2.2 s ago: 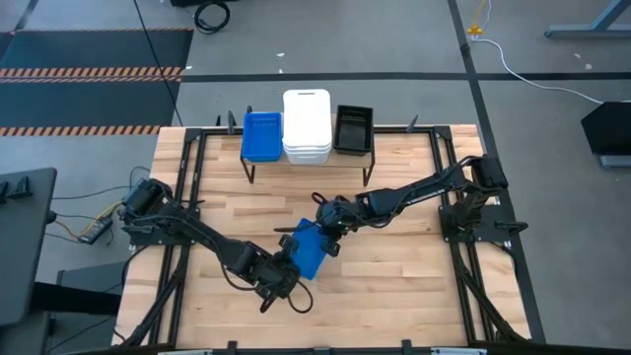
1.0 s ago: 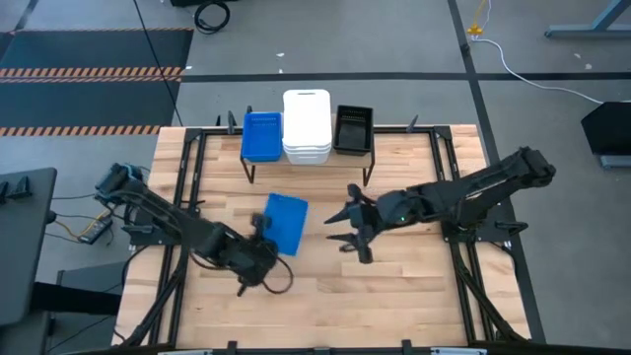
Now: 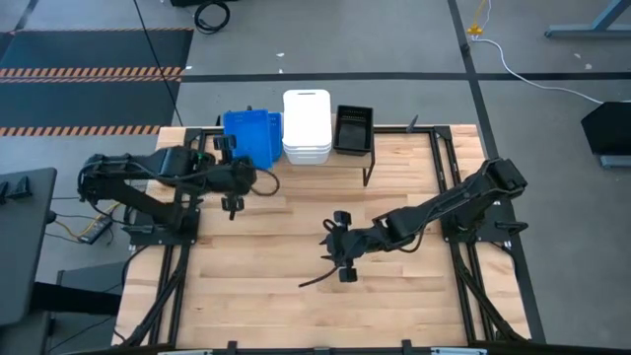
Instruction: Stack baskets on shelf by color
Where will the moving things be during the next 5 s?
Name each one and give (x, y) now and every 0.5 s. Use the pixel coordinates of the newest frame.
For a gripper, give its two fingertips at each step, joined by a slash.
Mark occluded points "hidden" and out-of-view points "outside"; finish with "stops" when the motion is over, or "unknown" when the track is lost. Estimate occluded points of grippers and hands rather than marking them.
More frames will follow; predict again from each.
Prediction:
blue plastic basket: (248, 140) (246, 133) (248, 133) (251, 124) (255, 123) (258, 126) (260, 128) (262, 132) (264, 138) stops
robot's left gripper: (248, 168)/(248, 169) (246, 160)/(246, 161) (245, 159)/(245, 159) (252, 149)/(252, 150) (254, 151)/(254, 151) (254, 147)/(254, 148) (255, 153)/(255, 154) (258, 152)/(258, 153) (259, 156)/(259, 158) (259, 149)/(259, 157) (260, 149)/(260, 158)

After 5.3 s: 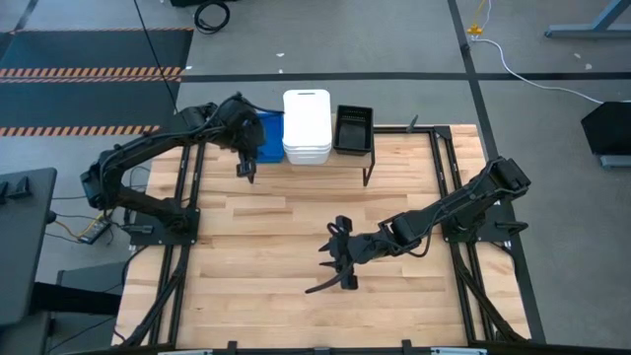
robot's left gripper: (263, 145)/(264, 154) (275, 149)/(276, 157) (299, 173)/(298, 182) (320, 190)/(319, 198) (319, 185)/(320, 195) (291, 169)/(292, 179) (286, 153)/(289, 162) stops
robot's right gripper: (320, 264)/(319, 252) (318, 247)/(319, 235) (319, 239)/(320, 227) (340, 218)/(342, 206) (353, 172)/(357, 160) (355, 153)/(357, 142) (349, 154)/(350, 144) (347, 164)/(348, 154) (350, 165)/(351, 155) (356, 166)/(357, 156) (360, 164)/(361, 154)

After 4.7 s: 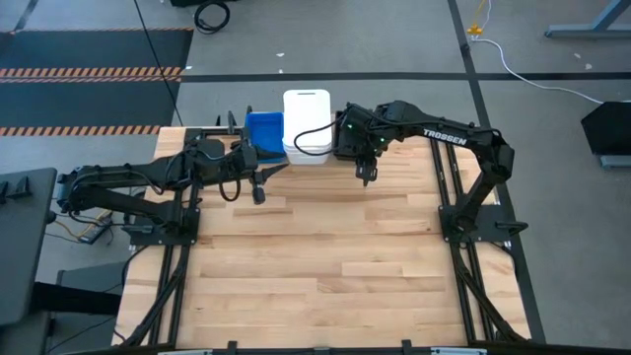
robot's left gripper: (286, 155)/(288, 164) (286, 155)/(288, 164) (287, 156)/(289, 165) (307, 164)/(308, 172) (308, 186)/(308, 187) (283, 193)/(283, 193) (256, 197)/(257, 197) (253, 200)/(253, 200) (251, 202)/(251, 202) (251, 199)/(251, 199) (251, 197)/(251, 197)
robot's right gripper: (359, 166)/(360, 156) (360, 164)/(361, 154) (355, 157)/(357, 146) (337, 180)/(337, 170) (356, 192)/(356, 188) (369, 198)/(369, 196) (379, 194)/(379, 194) (387, 201)/(387, 201) stops

